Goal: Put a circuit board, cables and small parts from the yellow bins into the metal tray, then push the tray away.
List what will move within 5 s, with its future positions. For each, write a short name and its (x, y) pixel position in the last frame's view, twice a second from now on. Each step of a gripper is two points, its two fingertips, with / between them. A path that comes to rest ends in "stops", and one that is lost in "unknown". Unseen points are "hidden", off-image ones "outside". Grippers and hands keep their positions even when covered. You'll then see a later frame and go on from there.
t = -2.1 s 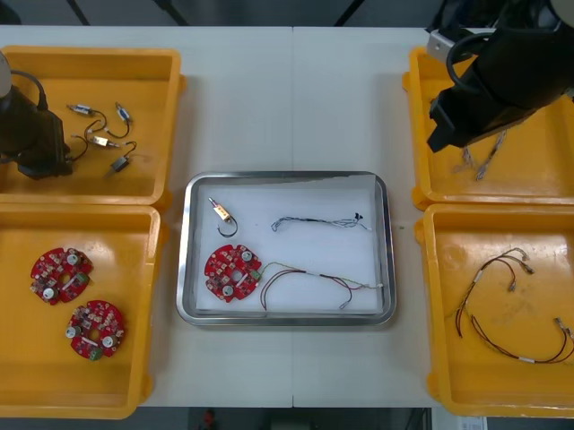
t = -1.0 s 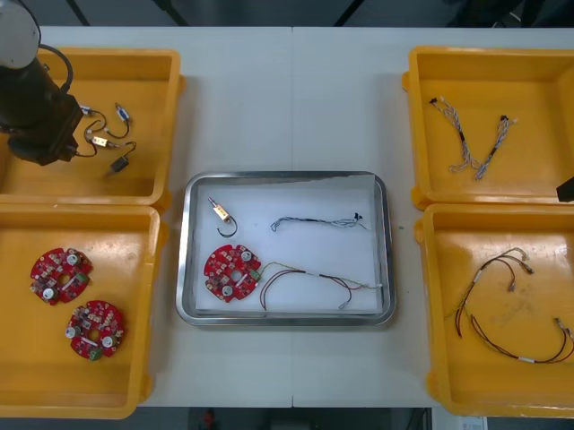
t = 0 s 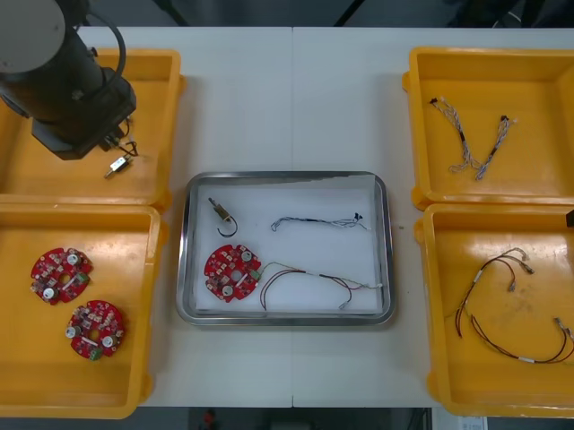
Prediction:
small silver motor with black wire: (113, 142) (196, 168) (239, 203) (247, 219) (245, 222) (244, 220) stops
left gripper: (105, 147)/(117, 134) (185, 171)/(196, 160) (231, 206)/(241, 197) (238, 220)/(248, 212) (234, 223)/(252, 212) (188, 201)/(216, 193) (142, 180)/(180, 173) (81, 180)/(123, 171) (26, 203)/(67, 197) (4, 233)/(40, 227) (0, 245)/(29, 237)
right gripper: (568, 223)/(572, 227) (567, 224)/(572, 228) (567, 224)/(572, 228) (567, 224)/(572, 228) (566, 224)/(572, 228) (552, 216)/(571, 219) (539, 208)/(569, 210) (492, 208)/(524, 209) (407, 235)/(435, 239) (330, 274)/(357, 284) (288, 308)/(319, 312)

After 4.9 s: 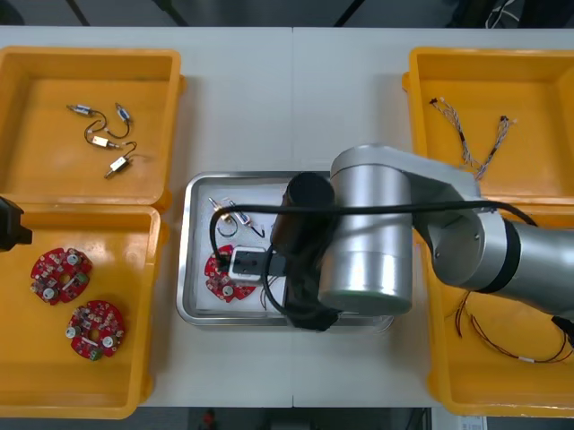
small silver motor with black wire: (244, 218) (244, 218) (244, 218) (244, 218) (245, 212) (247, 187) (249, 158) (252, 130) (258, 102) (259, 79) (253, 65)
metal tray: (286, 248) (286, 248) (286, 248) (286, 248) (285, 243) (287, 215) (290, 182) (292, 149) (297, 121) (296, 98) (287, 83)
small brass motor with black wire: (223, 216) (223, 216) (223, 216) (223, 216) (224, 209) (226, 185) (229, 157) (232, 129) (239, 100) (240, 77) (234, 62)
round red circuit board: (232, 272) (232, 272) (232, 272) (232, 272) (232, 266) (235, 238) (239, 206) (244, 174) (250, 144) (250, 120) (242, 104)
short twisted grey cable: hidden (320, 222) (320, 222) (320, 222) (320, 218) (320, 191) (321, 158) (322, 127) (326, 102) (325, 82) (317, 68)
long multicoloured cable: (314, 282) (314, 282) (314, 282) (314, 282) (314, 277) (315, 247) (317, 211) (319, 176) (323, 148) (322, 126) (314, 112)
right gripper: (289, 305)/(319, 310) (285, 321)/(317, 322) (285, 323)/(316, 324) (284, 326)/(315, 326) (284, 323)/(314, 323) (286, 291)/(316, 292) (288, 252)/(319, 253) (290, 215)/(320, 216) (286, 181)/(316, 184) (284, 154)/(314, 159) (284, 138)/(313, 144)

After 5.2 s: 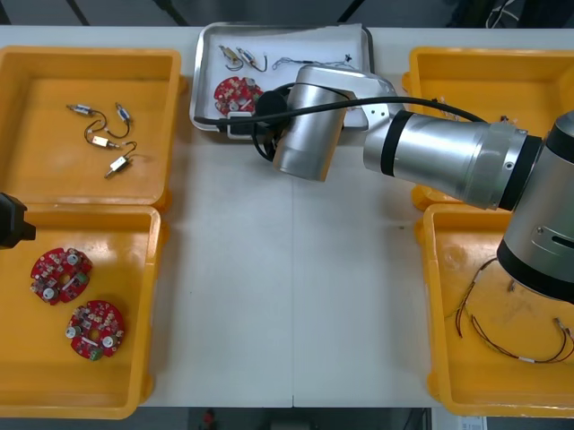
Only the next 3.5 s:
right gripper: (284, 132)/(313, 138) (284, 131)/(312, 137) (275, 139)/(304, 146) (306, 149)/(333, 161) (384, 158)/(409, 168) (473, 174)/(502, 177) (536, 200)/(560, 202) (558, 224)/(572, 227)

